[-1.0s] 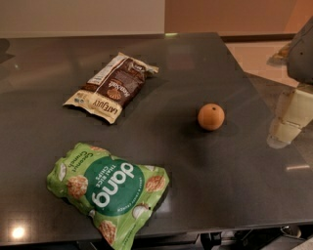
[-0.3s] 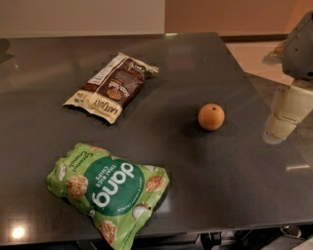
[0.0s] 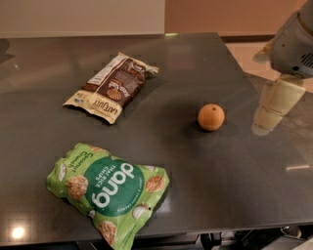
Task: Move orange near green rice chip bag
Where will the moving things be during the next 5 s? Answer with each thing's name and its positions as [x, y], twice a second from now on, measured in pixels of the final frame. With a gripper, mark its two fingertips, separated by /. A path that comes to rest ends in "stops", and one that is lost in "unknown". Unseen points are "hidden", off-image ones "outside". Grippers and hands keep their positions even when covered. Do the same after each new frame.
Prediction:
orange: [211, 117] [211, 117] [211, 117] [211, 117] [211, 117] [211, 117] [208, 117] [202, 118] [187, 123] [174, 131] [165, 137]
robot gripper: [259, 132]/[255, 59] [241, 128]/[238, 65] [229, 134]/[225, 76] [221, 139]/[217, 86] [218, 140]/[214, 94] [214, 140]/[210, 101] [210, 134]/[206, 105] [202, 132]/[198, 110] [189, 137]/[181, 115] [178, 145]/[169, 121] [170, 151]/[159, 126]

